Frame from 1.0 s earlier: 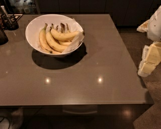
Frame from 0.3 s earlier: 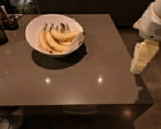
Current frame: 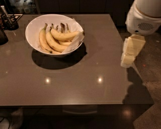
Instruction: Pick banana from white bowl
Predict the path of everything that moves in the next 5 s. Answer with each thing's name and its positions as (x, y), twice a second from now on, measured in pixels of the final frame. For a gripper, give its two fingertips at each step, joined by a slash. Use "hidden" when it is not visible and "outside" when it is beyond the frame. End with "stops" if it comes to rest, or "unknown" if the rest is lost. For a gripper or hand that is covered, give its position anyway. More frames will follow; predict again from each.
robot gripper: (125, 66)/(126, 23) (115, 60)/(118, 19) (109, 57)/(112, 17) (92, 49)/(96, 12) (85, 46)/(88, 11) (80, 43)/(83, 11) (74, 39)/(76, 13) (68, 35)/(68, 15) (64, 35)/(65, 18) (62, 37)/(63, 22) (61, 40)/(61, 25)

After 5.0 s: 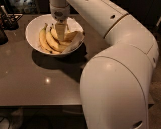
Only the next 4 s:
yellow banana: (64, 36) (64, 36) (64, 36) (64, 35) (65, 34) (66, 31) (66, 28) (69, 30) (73, 33)
robot gripper: (61, 40)/(61, 25) (61, 41)/(61, 28) (61, 41)/(62, 32) (61, 41)/(62, 33) (62, 40)/(63, 32) (64, 37)/(65, 29) (66, 34)/(67, 26) (69, 37)/(71, 28) (74, 41)/(74, 30)

